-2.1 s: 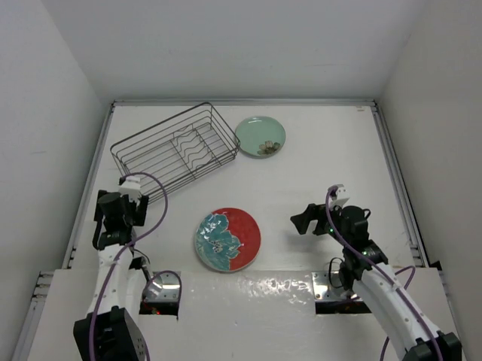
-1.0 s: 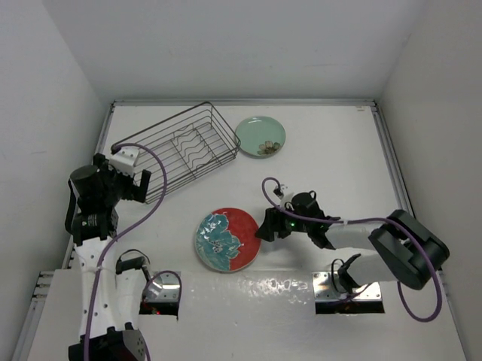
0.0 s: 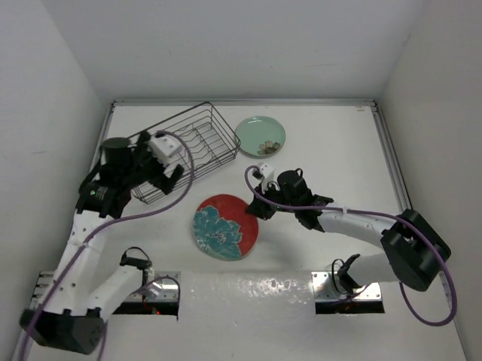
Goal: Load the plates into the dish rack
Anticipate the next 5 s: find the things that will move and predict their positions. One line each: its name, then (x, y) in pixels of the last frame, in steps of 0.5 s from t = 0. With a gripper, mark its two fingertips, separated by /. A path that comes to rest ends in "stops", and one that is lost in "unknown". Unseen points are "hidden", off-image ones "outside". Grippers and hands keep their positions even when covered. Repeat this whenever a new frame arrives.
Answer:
red and teal floral plate: (225, 227) (231, 218) (235, 208) (233, 174) (206, 110) (195, 119) (194, 122) (195, 125) (195, 127) (196, 129) (196, 131)
robot's left gripper: (163, 153)/(184, 175) (218, 173)/(227, 199) (231, 200)/(231, 201) (230, 159)/(231, 161) (188, 94)/(190, 96) (183, 105)/(184, 106) (186, 107)/(187, 108) (188, 112)/(190, 114) (190, 117)/(191, 118) (188, 117)/(192, 120) (189, 124)/(190, 126)
robot's right gripper: (246, 209)/(247, 208) (248, 201)/(248, 200) (253, 200)/(253, 199) (268, 194)/(288, 174) (274, 202)/(295, 184) (274, 208)/(295, 190) (274, 209)/(294, 191) stops

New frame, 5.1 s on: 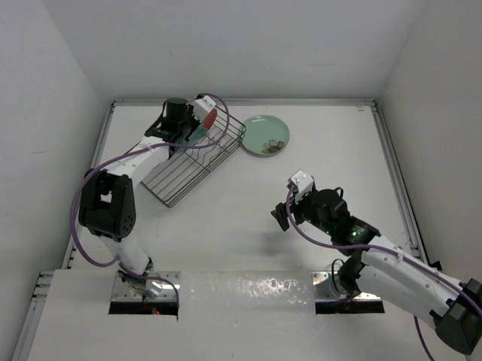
red and teal floral plate: (196, 131) (192, 133) (192, 118) (194, 104) (225, 148) (227, 165) (228, 172) (232, 178) (239, 177) (253, 158) (266, 137)
robot's left gripper: (186, 123)/(188, 125) (182, 124)/(184, 126) (179, 108)/(182, 110) (182, 93)/(185, 95) (212, 140)/(213, 142) (217, 151)/(218, 153) (220, 155)/(221, 157) (227, 164)/(227, 167) (218, 126)/(235, 152) (222, 117)/(238, 149) (219, 140)/(219, 164)
robot's right gripper: (272, 211)/(292, 193) (270, 212)/(289, 194) (256, 200)/(274, 184) (255, 187)/(276, 167) (269, 155)/(293, 135) (255, 164)/(268, 148) (255, 165)/(256, 164) (249, 171)/(250, 169) (257, 173)/(259, 172) (286, 157)/(288, 157) (282, 143)/(284, 144)

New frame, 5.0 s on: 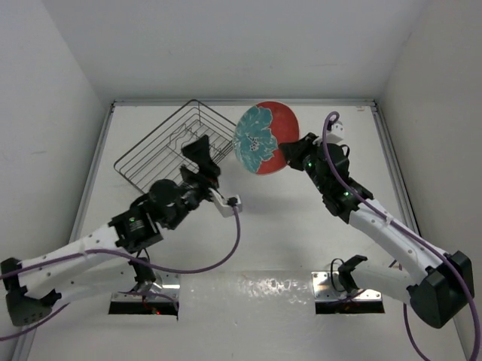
red and teal floral plate: (266, 138) (265, 136) (265, 139) (270, 140) (277, 144) (269, 151) (235, 98) (181, 118) (184, 109) (191, 118) (193, 125)
robot's left gripper: (213, 137)/(215, 162) (257, 151)/(250, 174) (257, 148)/(256, 151) (257, 151)/(257, 155) (265, 155)/(266, 159) (258, 161)/(258, 165) (213, 86)/(216, 89) (175, 125)/(178, 127) (187, 116)/(190, 118) (193, 124)/(195, 125) (194, 131)/(196, 132)
robot's right gripper: (283, 144)/(285, 144) (287, 138)/(289, 139) (284, 143)/(285, 144) (282, 144)/(293, 149) (304, 135)/(330, 139) (311, 139)/(340, 143) (309, 146)/(338, 149) (293, 156)/(321, 156) (290, 161)/(318, 160) stops

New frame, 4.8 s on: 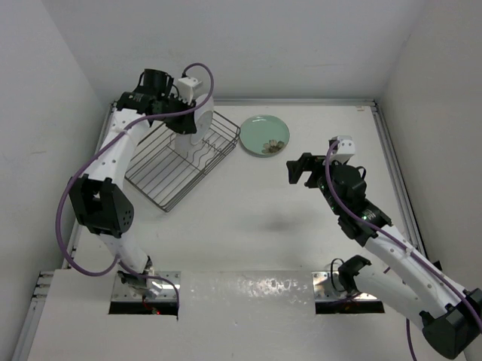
red and teal floral plate: (194, 124) (193, 126) (196, 122) (192, 119) (190, 125) (191, 129) (192, 133) stops
light green plate: (264, 135) (264, 135) (264, 135) (264, 135) (264, 135) (264, 135) (264, 135) (264, 135) (264, 135) (263, 135) (266, 147)
robot's left gripper: (194, 129)/(197, 130) (194, 131)/(197, 132) (195, 127)/(197, 128) (192, 123)/(194, 125) (191, 129)/(193, 131) (191, 132)/(192, 134) (190, 134)/(194, 138) (186, 118)/(201, 131) (174, 99)/(194, 115) (171, 103)/(192, 119) (199, 115)/(215, 137)
robot's right gripper: (289, 161)/(316, 161) (290, 161)/(317, 160) (287, 164)/(314, 163) (286, 165)/(313, 163) (286, 165)/(313, 163) (286, 165)/(313, 163) (283, 167)/(310, 165) (272, 160)/(297, 159) (281, 140)/(295, 145) (282, 143)/(286, 146) (285, 147)/(285, 147)

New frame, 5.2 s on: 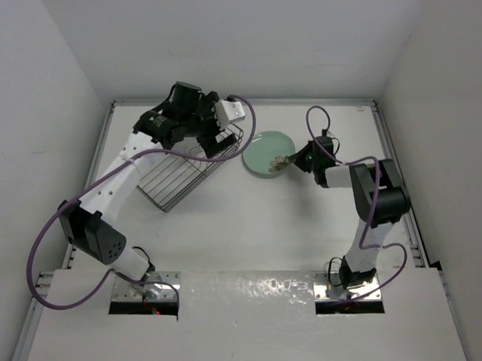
light green plate: (269, 153) (275, 171) (282, 174) (279, 171) (280, 173) (278, 159) (242, 136) (217, 126) (206, 133) (206, 138) (204, 141)
robot's left gripper: (216, 120)/(227, 147) (258, 146)/(249, 175) (273, 182)/(270, 208) (273, 179)/(273, 195) (271, 184)/(271, 187) (274, 171)/(275, 174) (245, 148)/(247, 151) (211, 127)/(213, 129) (205, 139)/(206, 141) (205, 141)/(206, 143) (200, 148)/(201, 150)
robot's right gripper: (291, 158)/(292, 158) (295, 174)/(296, 174) (303, 180)/(304, 181) (299, 179)/(300, 180) (299, 175)/(301, 178) (302, 156)/(321, 163) (307, 157)/(328, 162) (306, 158)/(327, 164) (306, 161)/(327, 167) stops

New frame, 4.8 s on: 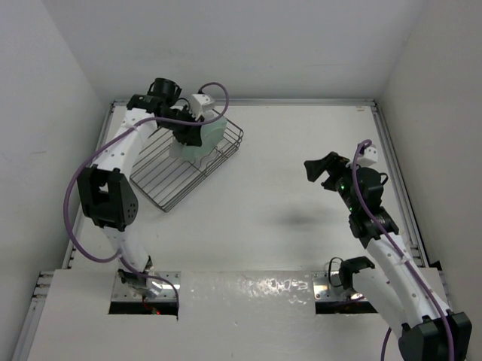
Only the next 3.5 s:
robot's left gripper: (201, 142)/(202, 144) (201, 147)/(204, 150) (202, 132)/(208, 142) (209, 102)/(218, 114) (99, 131)/(127, 134) (94, 189)/(126, 187) (86, 205)/(118, 199) (81, 204)/(112, 195)
robot's right gripper: (307, 162)/(328, 168) (306, 163)/(327, 169) (304, 165)/(326, 170) (301, 166)/(324, 171) (303, 178)/(328, 180) (306, 192)/(332, 192) (308, 194)/(334, 193) (301, 198)/(325, 198)

